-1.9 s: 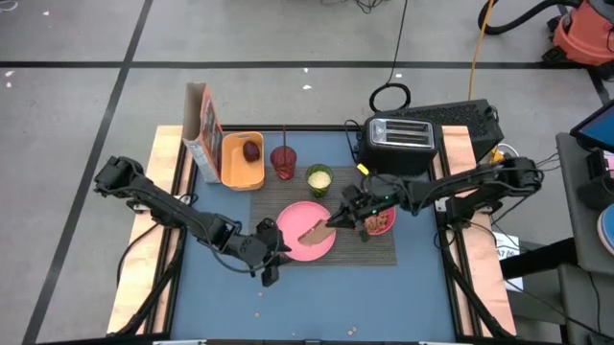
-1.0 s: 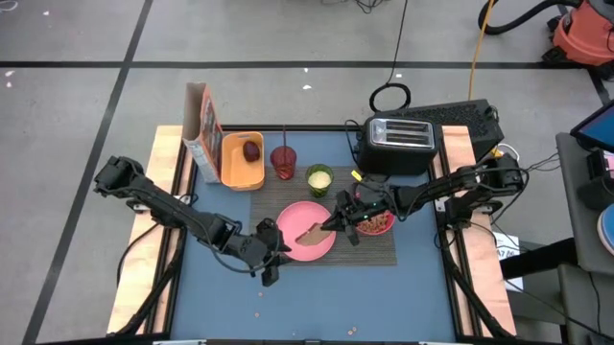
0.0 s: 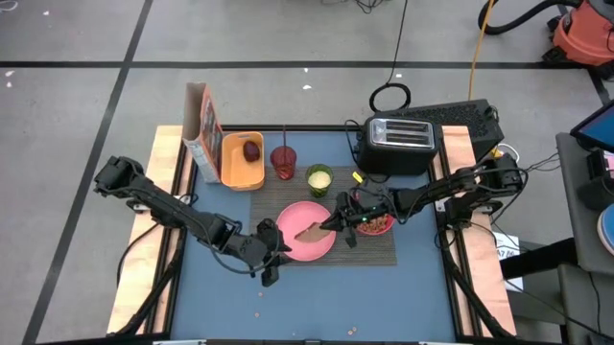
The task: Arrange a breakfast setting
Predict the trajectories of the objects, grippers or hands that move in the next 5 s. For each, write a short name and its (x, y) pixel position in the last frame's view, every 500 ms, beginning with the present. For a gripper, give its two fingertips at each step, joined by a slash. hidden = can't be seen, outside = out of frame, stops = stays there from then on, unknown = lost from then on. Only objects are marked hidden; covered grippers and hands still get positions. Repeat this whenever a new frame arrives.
robot's left gripper: (291, 251)/(293, 261) (291, 251)/(293, 261) (292, 250)/(293, 260) (292, 250)/(293, 260) (292, 250)/(293, 260) (292, 249)/(294, 259) (306, 223)/(309, 232) (315, 184)/(318, 195) (313, 165)/(320, 186) (309, 144)/(319, 167) (270, 113)/(285, 129)
robot's right gripper: (319, 227)/(319, 227) (320, 231)/(320, 230) (320, 228)/(320, 227) (320, 229)/(320, 228) (321, 231)/(321, 225) (319, 228)/(320, 217) (320, 220)/(319, 207) (337, 212)/(336, 197) stops

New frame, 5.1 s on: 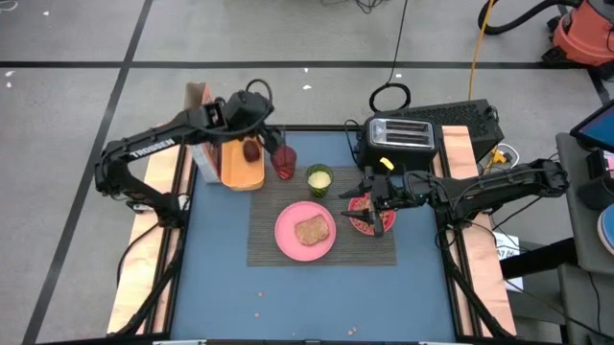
robot's left gripper: (266, 111)/(281, 127) (258, 116)/(273, 130) (252, 131)/(266, 144) (247, 138)/(261, 150) (240, 151)/(255, 162) (244, 148)/(259, 158) (244, 148)/(259, 159) (241, 145)/(257, 154) (239, 144)/(257, 150) (237, 150)/(255, 154) (238, 151)/(254, 155)

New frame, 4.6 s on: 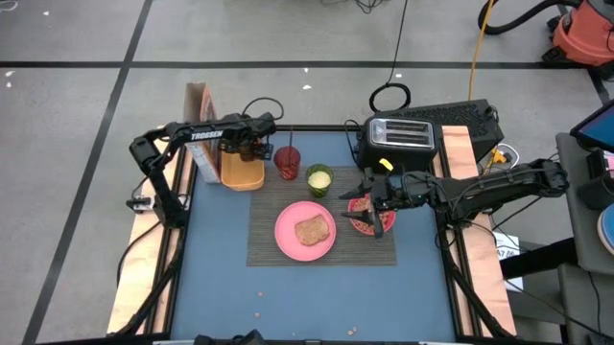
dark purple fruit: (248, 151) (247, 150) (246, 148) (247, 149) (255, 159) (269, 178) (284, 200) (300, 222) (314, 237) (321, 242) (321, 243)
robot's left gripper: (237, 151)/(255, 155) (239, 152)/(253, 154) (241, 152)/(253, 155) (239, 148)/(252, 150) (248, 158)/(259, 160) (257, 180)/(267, 184) (276, 198)/(283, 202) (291, 222)/(297, 228) (308, 236)/(314, 243) (315, 239)/(320, 245) (315, 238)/(320, 244)
robot's right gripper: (341, 213)/(340, 199) (341, 213)/(339, 199) (341, 213)/(340, 199) (341, 213)/(339, 198) (341, 213)/(339, 198) (339, 207)/(340, 187) (325, 220)/(326, 197) (321, 231)/(319, 208) (323, 246)/(317, 224) (325, 252)/(318, 231) (324, 249)/(318, 233)

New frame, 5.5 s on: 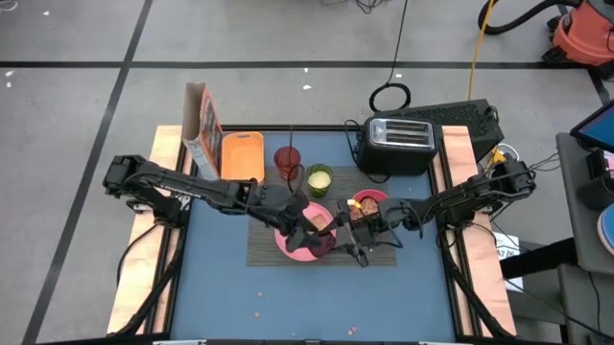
dark purple fruit: (321, 243) (320, 243) (318, 222) (319, 213) (320, 208) (320, 208) (320, 207) (320, 206) (309, 197) (291, 183) (278, 190)
robot's left gripper: (317, 230)/(321, 244) (301, 215)/(303, 236) (296, 203)/(301, 228) (306, 200)/(310, 227) (314, 195)/(320, 222) (314, 195)/(320, 221) (315, 198)/(319, 215) (315, 199)/(319, 215) (314, 198)/(318, 214) (291, 179)/(296, 194) (260, 174)/(268, 179)
robot's right gripper: (324, 250)/(318, 233) (324, 249)/(318, 232) (319, 224)/(319, 206) (321, 219)/(322, 201) (322, 214)/(323, 195) (322, 214)/(323, 195) (322, 214)/(323, 195) (322, 214)/(323, 195) (321, 219)/(322, 192) (327, 225)/(327, 195) (343, 221)/(342, 190)

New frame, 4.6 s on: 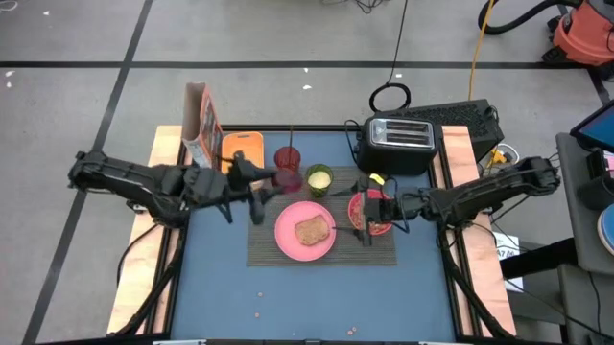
dark purple fruit: (287, 180) (276, 193) (266, 204) (269, 204) (272, 203) (271, 204) (270, 206) (268, 212) stops
robot's left gripper: (281, 173)/(287, 186) (264, 179)/(273, 185) (259, 198)/(269, 204) (265, 197)/(275, 204) (268, 195)/(277, 202) (267, 195)/(277, 202) (266, 194)/(279, 203) (267, 192)/(280, 201) (278, 186)/(290, 196) (301, 177)/(311, 189) (292, 147)/(306, 157)
robot's right gripper: (332, 225)/(331, 195) (344, 220)/(343, 189) stops

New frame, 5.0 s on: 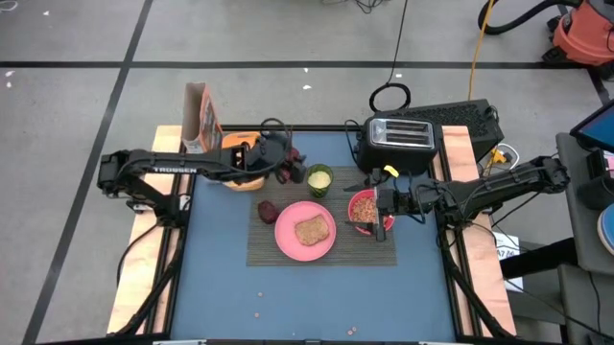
long golden spoon: (290, 153) (290, 153) (290, 153) (290, 153) (290, 153) (292, 154) (292, 150) (304, 171) (312, 193) (315, 203) (320, 200)
robot's left gripper: (292, 147)/(306, 157) (282, 133)/(297, 139) (286, 136)/(301, 141) (290, 139)/(298, 142) (293, 141)/(296, 141) (295, 142)/(297, 143) (295, 134)/(296, 135) (311, 153)/(313, 154) (319, 179)/(320, 179) (322, 187)/(322, 187) (326, 182)/(326, 183)
robot's right gripper: (345, 221)/(344, 191) (345, 221)/(344, 191) (345, 222)/(344, 192) (345, 222)/(344, 192) (345, 222)/(344, 192) (345, 222)/(344, 192) (345, 222)/(344, 192) (345, 222)/(344, 192) (345, 223)/(344, 192) (332, 236)/(334, 211) (324, 230)/(330, 203)

